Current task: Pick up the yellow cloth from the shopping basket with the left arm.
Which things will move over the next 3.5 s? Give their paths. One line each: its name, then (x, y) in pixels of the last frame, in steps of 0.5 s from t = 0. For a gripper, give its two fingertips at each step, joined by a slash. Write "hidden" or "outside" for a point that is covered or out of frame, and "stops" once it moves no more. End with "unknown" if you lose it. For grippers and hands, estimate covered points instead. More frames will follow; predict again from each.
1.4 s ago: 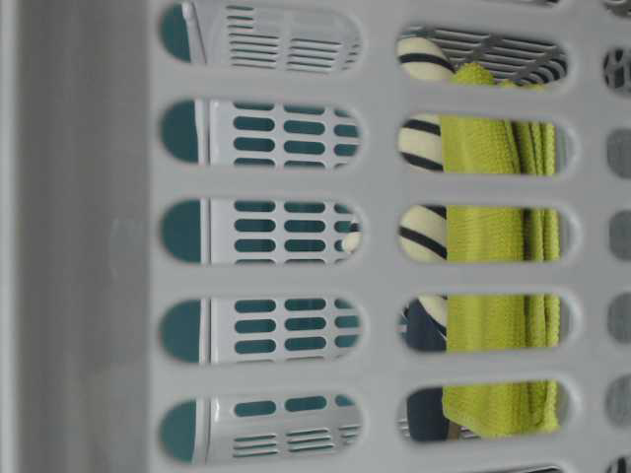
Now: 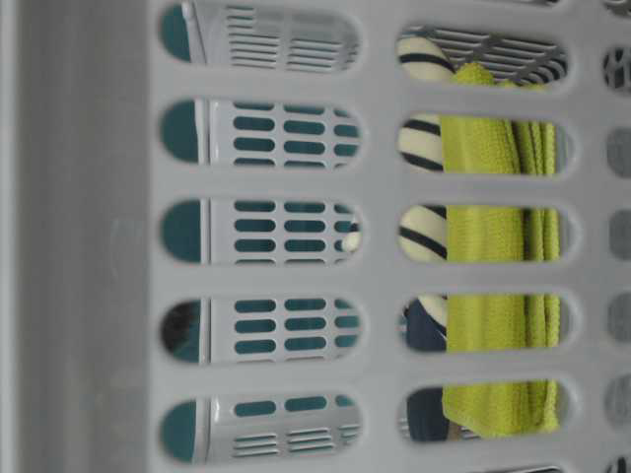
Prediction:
yellow cloth: (500, 252) (500, 252) (410, 259) (297, 267) (205, 274) hidden hidden hidden
black and white robot gripper: (168, 187)/(195, 309) (393, 243)/(384, 286) (380, 260)/(369, 284) (307, 268)/(301, 287) (246, 274)/(246, 290) outside outside outside

